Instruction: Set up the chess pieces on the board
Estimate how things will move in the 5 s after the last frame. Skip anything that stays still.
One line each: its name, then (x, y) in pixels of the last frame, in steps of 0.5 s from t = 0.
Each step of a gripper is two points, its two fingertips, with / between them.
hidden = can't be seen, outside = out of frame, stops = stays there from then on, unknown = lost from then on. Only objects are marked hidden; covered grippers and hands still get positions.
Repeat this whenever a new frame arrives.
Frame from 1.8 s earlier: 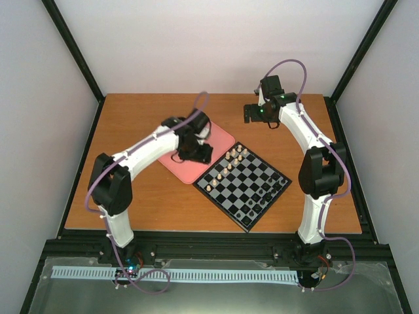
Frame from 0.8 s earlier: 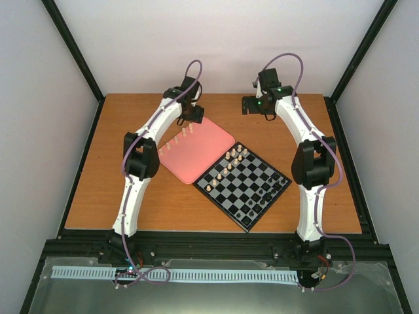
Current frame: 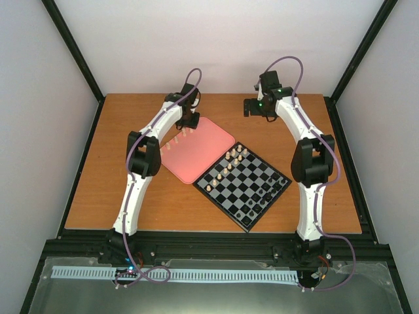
tall cream chess piece: (191, 128) (191, 128) (195, 126) (200, 124) (218, 153) (215, 162) (219, 159) (221, 159) stops
robot's left gripper: (185, 124)/(193, 126) (188, 124)/(193, 125) (190, 125)/(192, 126) (196, 119)/(199, 119) (219, 152)/(222, 153) (215, 159)/(218, 160) (219, 154)/(222, 155) (221, 156)/(224, 157) stops
robot's right gripper: (245, 112)/(266, 113) (246, 112)/(267, 113) (246, 112)/(267, 113) (247, 116)/(268, 117) (247, 116)/(268, 117) (249, 117)/(270, 118) stops

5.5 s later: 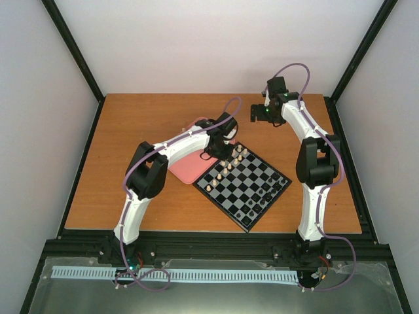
tall cream chess piece: (184, 132) (184, 132) hidden hidden (184, 132) (184, 132) (184, 132) (191, 139) (212, 162) (215, 173) (218, 169)
robot's left gripper: (223, 157)/(227, 159) (221, 157)/(229, 160) (214, 145)/(228, 151) (175, 124)/(190, 126) (178, 126)/(191, 128) (179, 127)/(187, 128) (181, 129)/(186, 130) (184, 132)/(186, 133) (213, 164)/(216, 165) (216, 164)/(219, 166) (218, 164)/(220, 165)

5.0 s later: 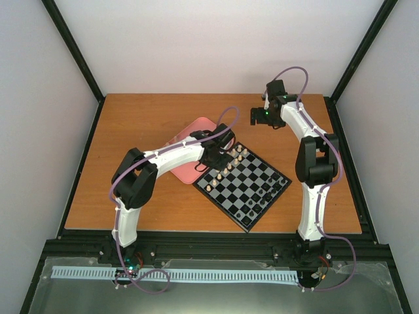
cream chess bishop: (176, 139) (176, 139) (176, 139) (176, 139) hidden (176, 139) (176, 139) (176, 139) (176, 139) (180, 140) (196, 147)
robot's left gripper: (217, 164)/(220, 165) (218, 162)/(221, 163) (218, 162)/(222, 164) (213, 160)/(223, 164) (189, 136)/(206, 139) (170, 135)/(183, 136) (171, 135)/(180, 135) (172, 136)/(179, 136) (172, 139)/(177, 139) (174, 138)/(177, 139) (197, 145)/(200, 145)

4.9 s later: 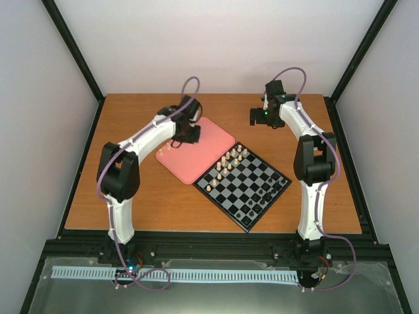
cream chess bishop: (193, 143) (209, 165) (211, 170) (212, 172) (212, 172) (212, 172) (212, 172) (212, 172) hidden hidden hidden
robot's left gripper: (191, 140)/(194, 140) (207, 162)/(210, 163) (212, 167)/(214, 168) (212, 170)/(215, 171) (211, 171)/(217, 172) (208, 167)/(216, 168) (208, 168)/(208, 168) (209, 172)/(209, 172) (209, 177)/(209, 177) stops

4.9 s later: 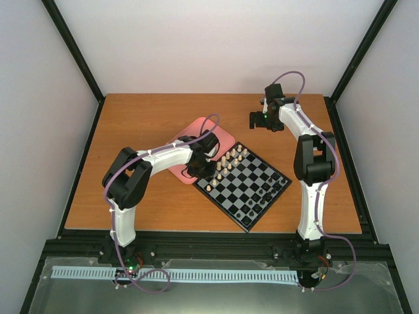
cream chess knight: hidden hidden hidden hidden hidden (168, 146) (168, 146) (168, 146) (169, 145) (177, 153) (198, 171)
robot's left gripper: (209, 177)/(209, 177) (209, 176)/(209, 176) (210, 175)/(210, 175) (209, 173)/(210, 173) (194, 166)/(202, 167) (164, 139)/(180, 138) (164, 142)/(173, 142) (165, 145)/(173, 145) (166, 145)/(169, 145) (175, 141)/(178, 141) (202, 174)/(204, 175)

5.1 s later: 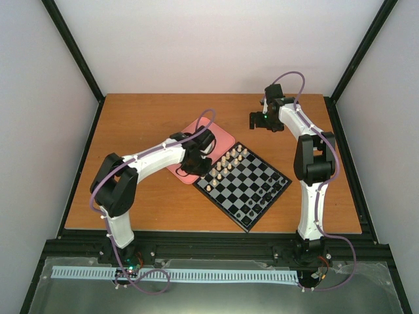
cream chess rook: hidden hidden hidden hidden hidden hidden (161, 152) (161, 152) (161, 152) (166, 155) (197, 175)
robot's left gripper: (202, 174)/(205, 174) (205, 175)/(208, 175) (207, 174)/(210, 175) (206, 175)/(211, 175) (203, 174)/(212, 176) (182, 153)/(196, 154) (154, 153)/(168, 153) (156, 153)/(165, 152) (160, 151)/(164, 151) (162, 151)/(164, 151) (195, 175)/(197, 175)

